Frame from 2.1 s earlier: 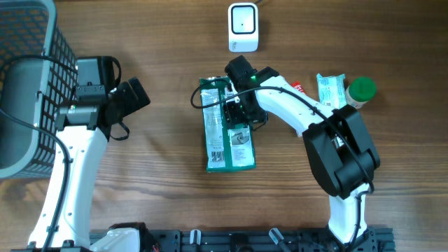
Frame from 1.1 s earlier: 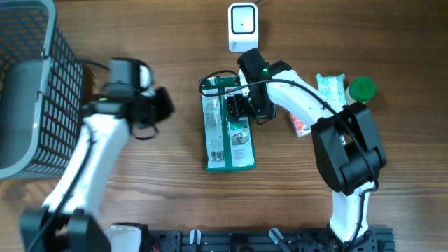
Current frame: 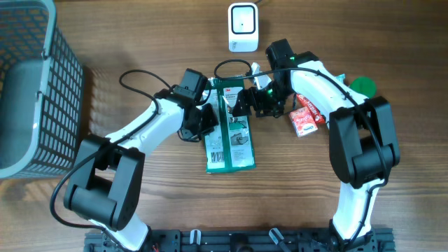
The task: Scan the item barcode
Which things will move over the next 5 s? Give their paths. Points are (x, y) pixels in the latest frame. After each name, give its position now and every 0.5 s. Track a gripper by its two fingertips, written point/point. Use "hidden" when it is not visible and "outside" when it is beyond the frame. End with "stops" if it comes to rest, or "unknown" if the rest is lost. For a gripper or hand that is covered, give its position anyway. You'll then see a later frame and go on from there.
green and white flat packet: (228, 125) (229, 124) (230, 123) (230, 106) (231, 89) (240, 62) (254, 28) (261, 8) (253, 6) (240, 11) (234, 15)
robot's left gripper: (212, 130)/(212, 130) (205, 132)/(205, 132) (206, 132)/(206, 132) (206, 132)/(206, 132) (164, 101)/(165, 100) (107, 83)/(138, 66) stops
robot's right gripper: (234, 115)/(255, 115) (233, 116)/(254, 115) (227, 117)/(239, 118) (218, 128)/(220, 128) (224, 115)/(224, 115) (235, 61)/(236, 61) (243, 10)/(244, 10) outside outside (221, 5)/(222, 5) (222, 9)/(223, 9)

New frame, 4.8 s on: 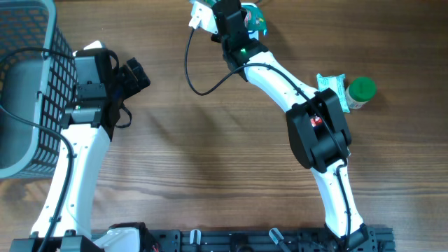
green and white flat packet: (233, 14) (237, 17) (239, 20) (320, 69) (319, 89) (317, 99) stops
robot's right gripper: (222, 9)/(223, 9) (223, 11)/(223, 10) (229, 6)/(229, 6) (310, 54)/(311, 54) (302, 100)/(329, 100) (318, 65)/(354, 65) (318, 46)/(355, 46) (339, 22)/(384, 23) (432, 56)/outside (408, 154)/outside (367, 127)/(427, 126)

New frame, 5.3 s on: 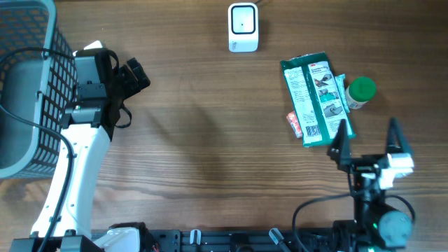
robot's left gripper: (106, 85)/(139, 68) (106, 85)/(139, 68) (106, 85)/(139, 68) (106, 85)/(139, 68) (65, 84)/(106, 66) (51, 162)/(95, 147) (53, 152)/(96, 145) (72, 127)/(114, 131) (109, 131)/(142, 126) (112, 134)/(149, 132) (111, 134)/(149, 132)
robot's right gripper: (341, 120)/(386, 117) (319, 129)/(357, 125) stops

